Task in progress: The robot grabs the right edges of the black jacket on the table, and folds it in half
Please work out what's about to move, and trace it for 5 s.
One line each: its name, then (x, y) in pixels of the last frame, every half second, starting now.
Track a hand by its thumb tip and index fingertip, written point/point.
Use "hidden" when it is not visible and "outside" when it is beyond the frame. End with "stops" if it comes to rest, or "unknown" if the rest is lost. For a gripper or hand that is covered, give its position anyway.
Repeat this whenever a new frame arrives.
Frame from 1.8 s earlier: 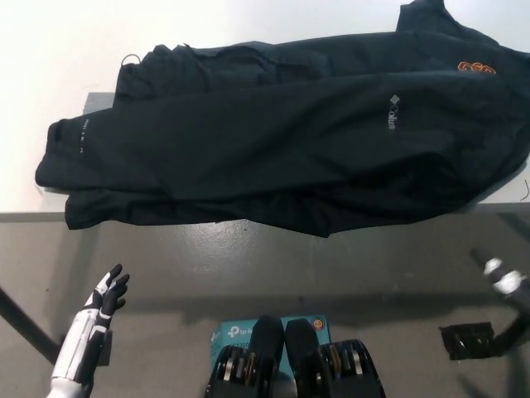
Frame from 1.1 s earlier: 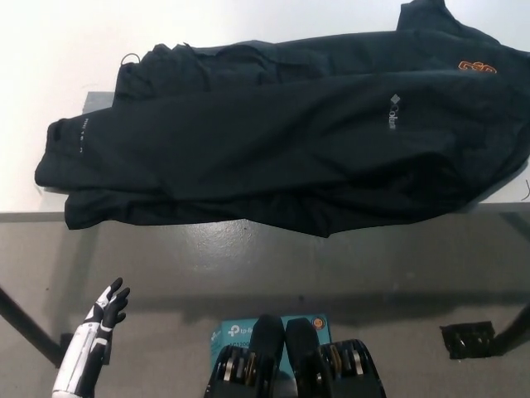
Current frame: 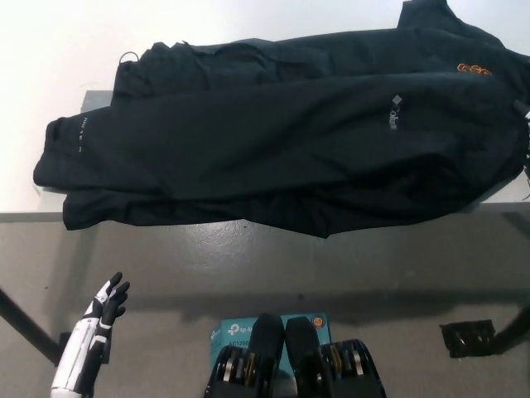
black jacket: (301, 129) (301, 129) (301, 129) (301, 129) (301, 129) (301, 129) (297, 129) (293, 128) (292, 126) (291, 123) (296, 120)
left robot hand: (115, 297)/(119, 274) (114, 292)/(119, 268) (116, 284)/(121, 259) (115, 280)/(121, 255) (115, 277)/(121, 251) (113, 276)/(119, 249) (114, 274)/(120, 246) (114, 272)/(120, 245) stops
right robot hand: (515, 103)/(528, 101) (513, 113)/(527, 110) outside outside outside outside (521, 156)/(523, 126) (501, 139)/(509, 115) (478, 117)/(493, 101) (463, 106)/(481, 93) (457, 97)/(476, 85)

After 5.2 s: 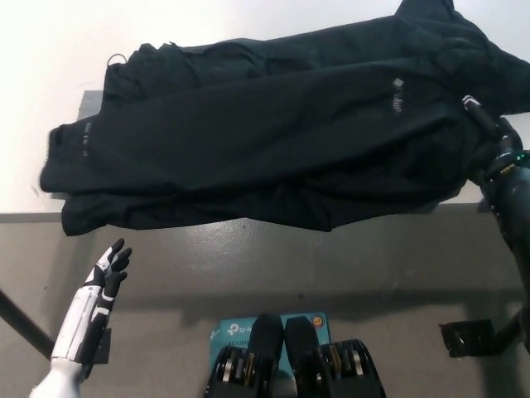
black jacket: (299, 119) (320, 108) (308, 104) (298, 110) (271, 117) (254, 123) (258, 123) (264, 124) stops
left robot hand: (115, 270)/(122, 240) (115, 268)/(121, 238) (116, 265)/(122, 235) (117, 265)/(123, 235) (118, 260)/(124, 229) (122, 254)/(125, 224) (124, 245)/(128, 217) (123, 245)/(128, 216) (123, 245)/(128, 216) (127, 227)/(131, 197) (129, 222)/(134, 192)
right robot hand: (458, 93)/(476, 81) outside outside outside (183, 85)/(152, 52) (135, 151)/(95, 98) (216, 187)/(183, 136) (220, 99)/(185, 10) (185, 87)/(152, 1) (167, 10)/(174, 0) (432, 84)/(488, 0)

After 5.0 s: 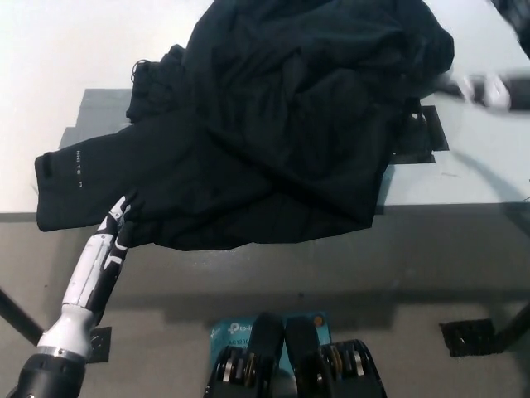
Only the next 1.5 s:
left robot hand: (129, 222)/(134, 192) (127, 236)/(132, 210) (126, 260)/(133, 235) (128, 262)/(135, 236)
right robot hand: (432, 84)/(488, 0) (434, 311)/(486, 202) (405, 335)/(450, 256) (402, 332)/(446, 255)

